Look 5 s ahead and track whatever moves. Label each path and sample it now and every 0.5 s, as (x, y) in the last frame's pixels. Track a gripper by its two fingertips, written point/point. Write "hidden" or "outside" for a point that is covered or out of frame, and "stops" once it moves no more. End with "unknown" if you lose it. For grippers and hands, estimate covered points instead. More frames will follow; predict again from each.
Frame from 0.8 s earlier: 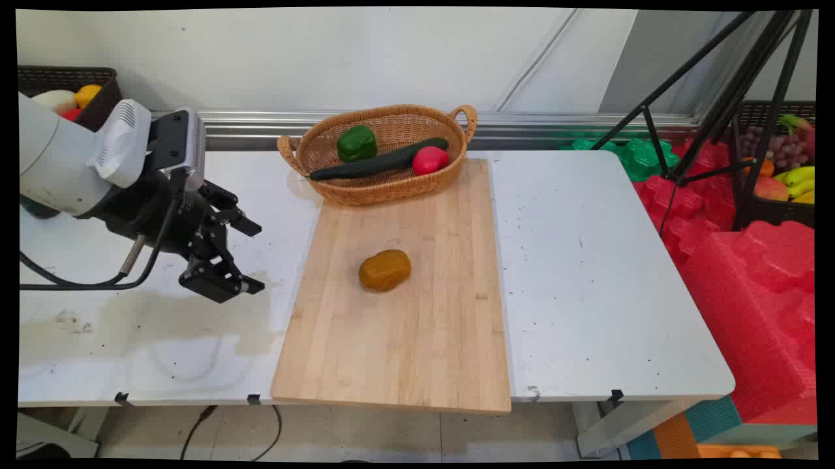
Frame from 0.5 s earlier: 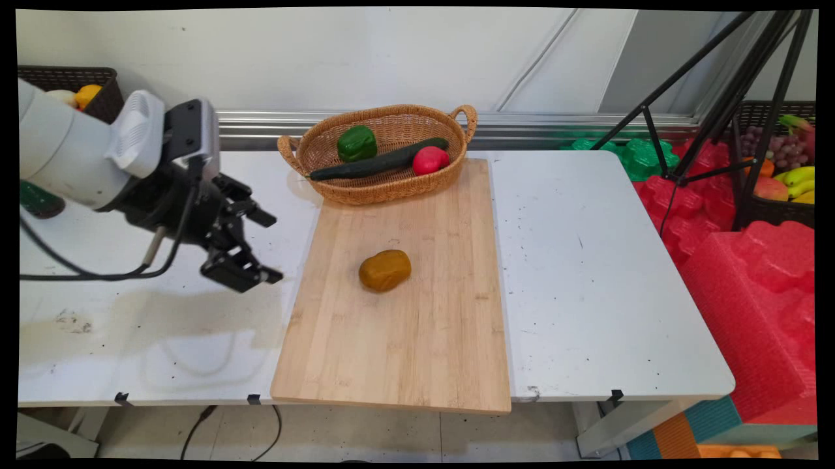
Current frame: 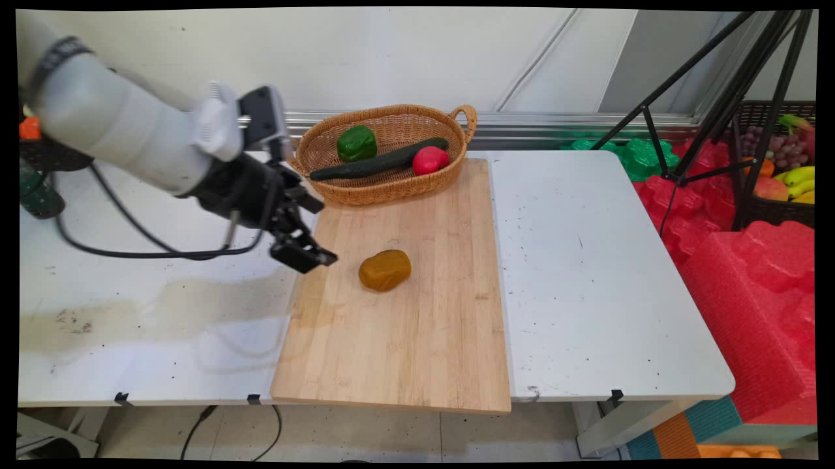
brown potato: (385, 270) (385, 270) (385, 270) (385, 270) (387, 262) (385, 226) (376, 162) (384, 107) (391, 103) (397, 108) (402, 119)
black two-finger gripper: (322, 206)/(337, 258) (364, 219)/(382, 265) (384, 242)/(400, 280) (389, 254)/(403, 288) (392, 248)/(404, 277) (390, 213)/(403, 238) (385, 149)/(397, 171) (393, 94)/(405, 116) (399, 91)/(411, 111) (404, 96)/(417, 114) (408, 108)/(421, 124)

